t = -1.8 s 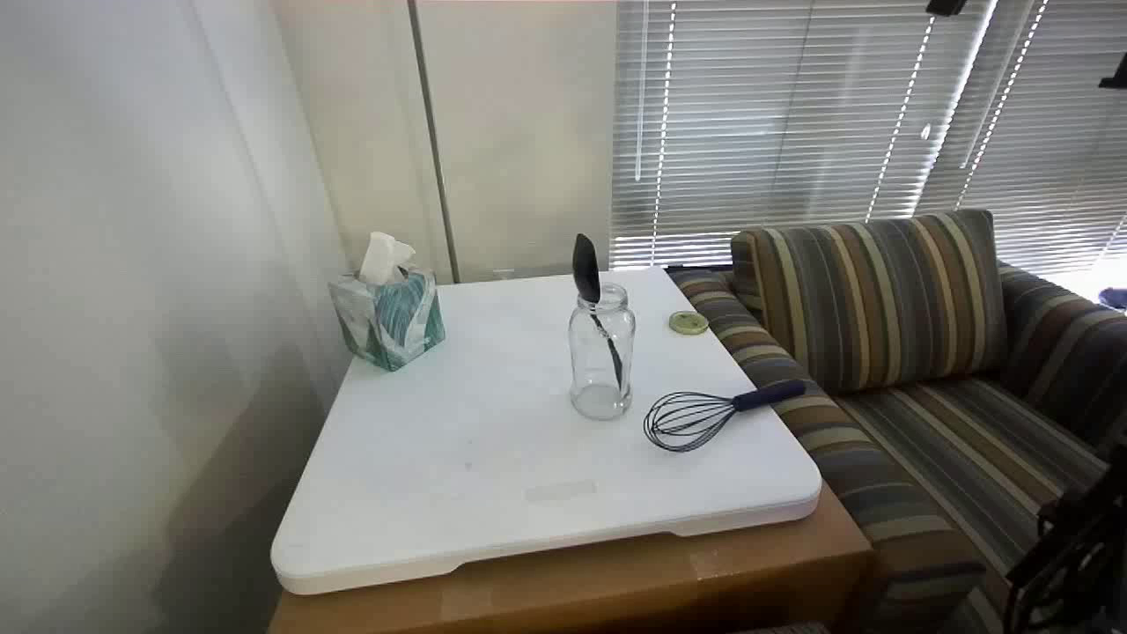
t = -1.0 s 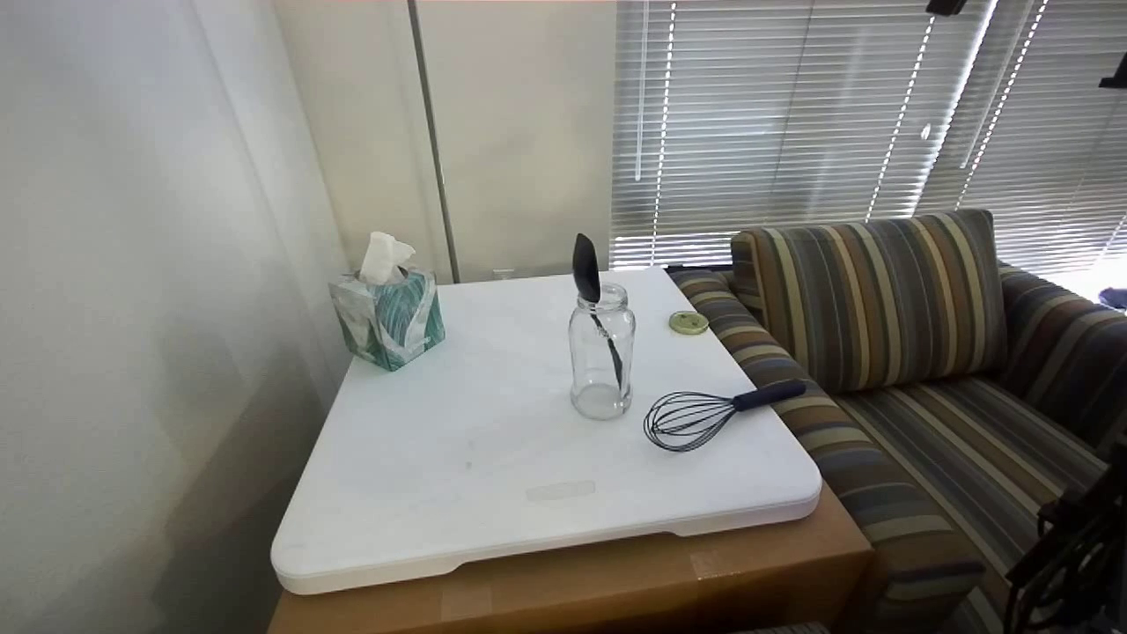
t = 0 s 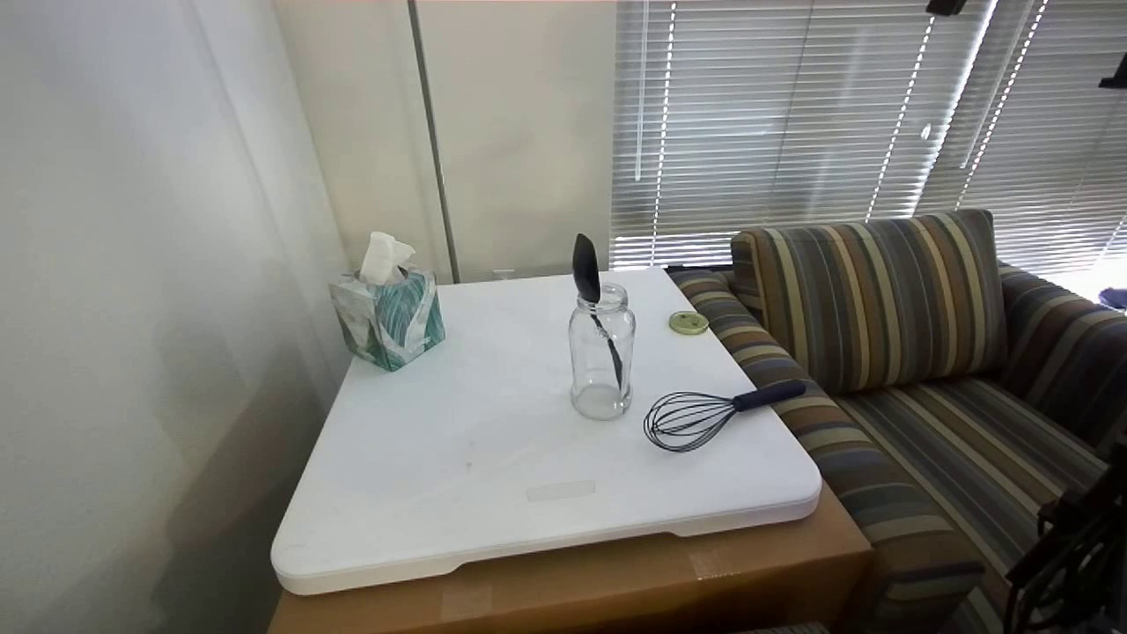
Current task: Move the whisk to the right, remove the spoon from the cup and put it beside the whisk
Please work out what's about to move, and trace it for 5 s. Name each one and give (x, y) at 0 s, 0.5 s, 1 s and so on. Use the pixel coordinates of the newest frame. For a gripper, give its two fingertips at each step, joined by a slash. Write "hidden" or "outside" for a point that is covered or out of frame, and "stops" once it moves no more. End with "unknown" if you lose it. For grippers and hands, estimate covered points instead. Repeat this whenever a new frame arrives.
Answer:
gripper: (945, 9)/(938, 12) (945, 9)/(938, 12) (945, 9)/(938, 12) (917, 17)/(911, 19) (817, 104)/(814, 98) (798, 121)/(799, 115) (748, 181)/(769, 194) (729, 212)/(756, 224) (702, 250)/(750, 267) (733, 293)/(794, 307) (744, 312)/(803, 325)

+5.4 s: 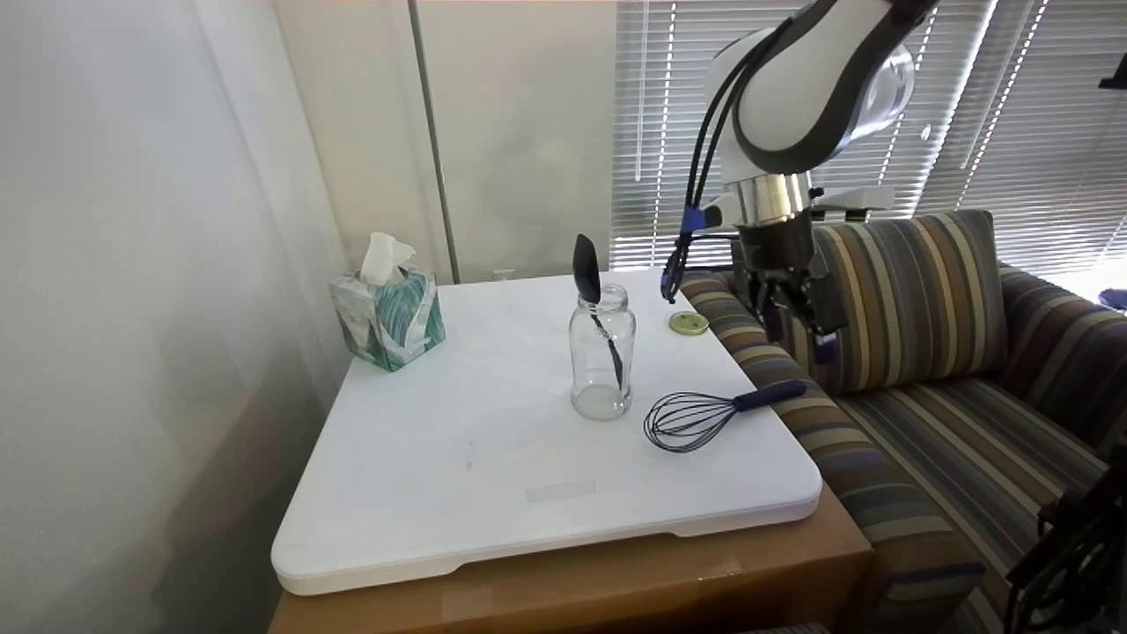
wire whisk with dark handle: (722, 412) (722, 412) (722, 412) (722, 412) (722, 412) (722, 412) (722, 412) (731, 412) (766, 399) (755, 371) (732, 337)
gripper: (775, 338)/(821, 357) (785, 361)/(824, 384) (778, 350)/(820, 371) (743, 334)/(784, 362) (740, 350)/(779, 380) (753, 364)/(792, 395) (757, 388)/(796, 422) (762, 390)/(781, 407) (833, 404)/(842, 413) (828, 390)/(831, 398) (787, 352)/(786, 359)

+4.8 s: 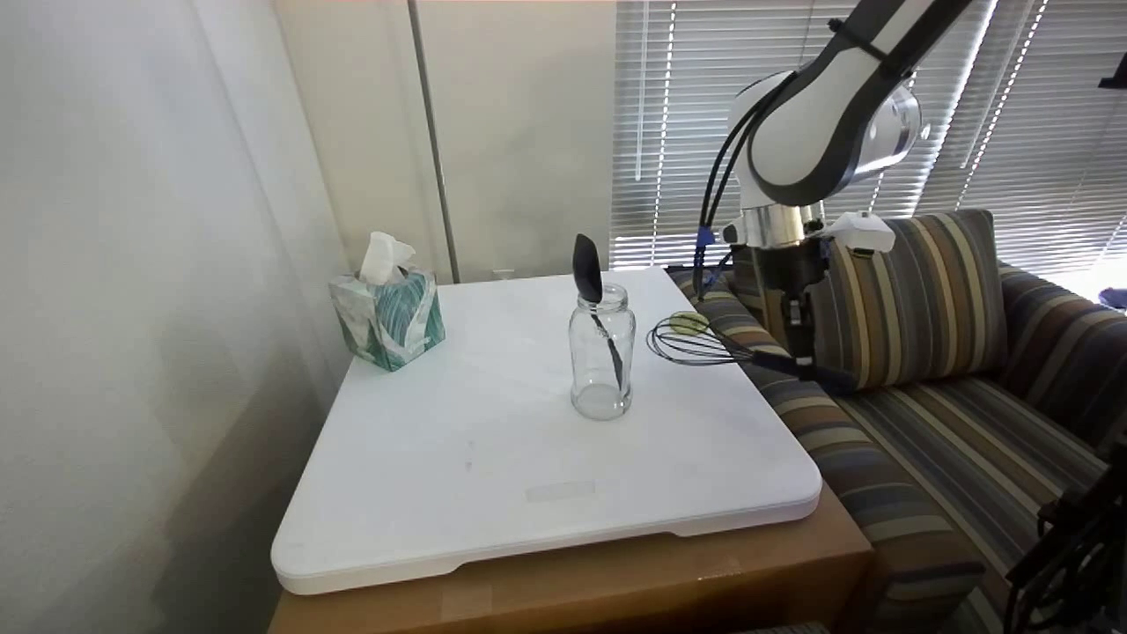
wire whisk with dark handle: (748, 354) (706, 312) (657, 269) (648, 291) (639, 312) (636, 321) stops
gripper: (807, 370)/(807, 378) (758, 335)/(756, 342) (704, 292)/(701, 298) (683, 332)/(679, 337) (676, 341)/(671, 345) (677, 340)/(671, 345) (677, 303)/(661, 318) (669, 235)/(657, 261) (645, 191)/(638, 220) (618, 189)/(610, 217) (617, 195)/(607, 224)

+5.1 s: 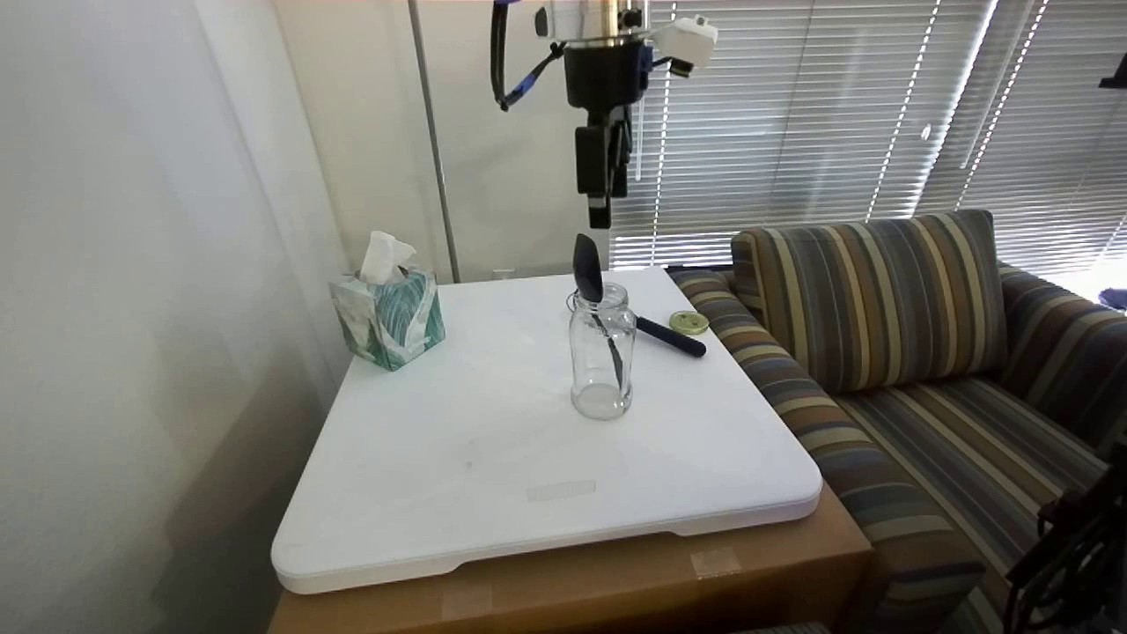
black serving spoon: (597, 310) (597, 310) (597, 310) (597, 310) (602, 301) (599, 296) (592, 271) (585, 245) (579, 211) (586, 169) (617, 265)
clear glass jar: (600, 352) (600, 352) (600, 352) (600, 352) (602, 343) (602, 343) (598, 342) (594, 341) (586, 339) (569, 332) (565, 329)
gripper: (615, 196)/(601, 225) (611, 209)/(575, 234) (599, 248)/(556, 270) (589, 269)/(563, 281) (582, 275)/(575, 278) (582, 271)/(576, 274) (574, 257)/(567, 259) (566, 222)/(559, 223) (563, 185)/(557, 187) (572, 143)/(568, 145) (603, 119)/(601, 122)

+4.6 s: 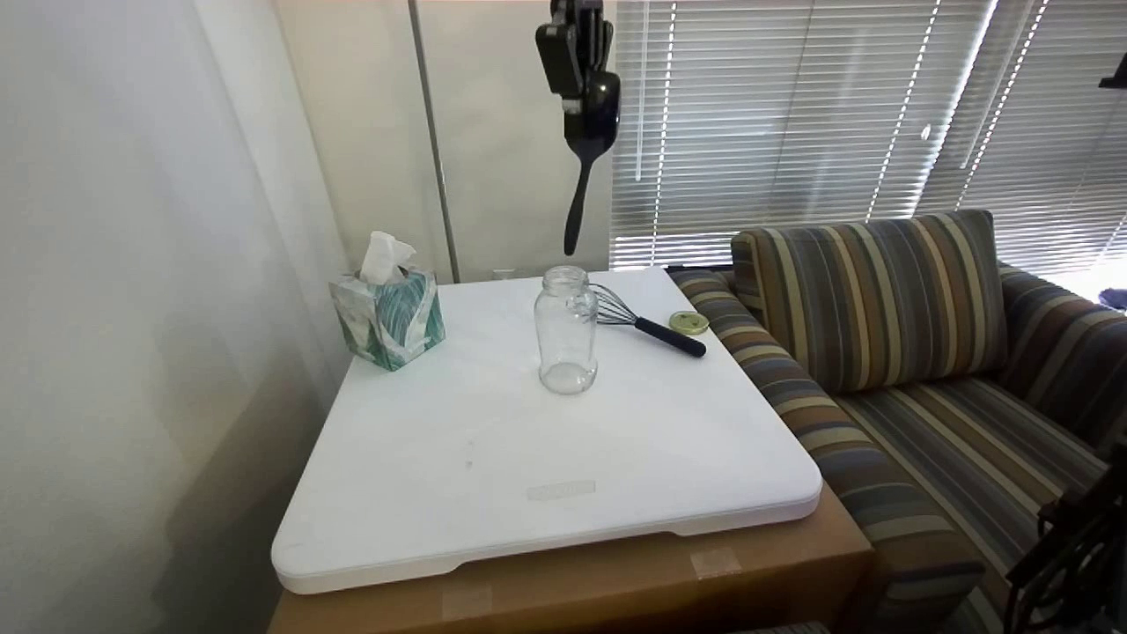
black serving spoon: (588, 160) (624, 291) (641, 351) stops
gripper: (578, 135)/(574, 137) (612, 120)/(611, 123) (648, 170)/(647, 175) (671, 233)/(672, 247) (699, 297)/(696, 327) (717, 367)/(705, 396) (712, 376)/(696, 404) (700, 369)/(679, 395) (684, 352)/(660, 376) (678, 353)/(654, 378) (695, 354)/(669, 381)

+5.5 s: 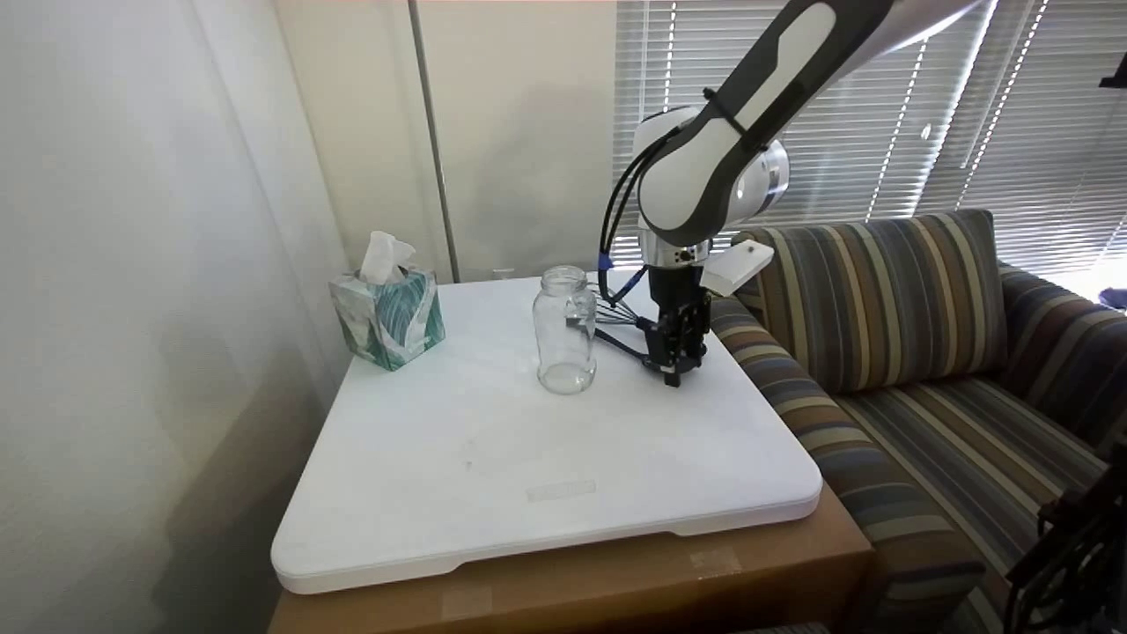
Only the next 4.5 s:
black serving spoon: (641, 350) (641, 352) (637, 322) (633, 289) (625, 245) (632, 227) (632, 222) (634, 218) (640, 210) (645, 215)
gripper: (693, 365)/(674, 384) (691, 369)/(676, 384) (687, 358)/(671, 373) (687, 307)/(668, 321) (690, 258)/(677, 274) (712, 226)/(714, 238) (710, 220)/(721, 231) (702, 205)/(720, 216) (695, 186)/(721, 193) (686, 189)/(714, 195)

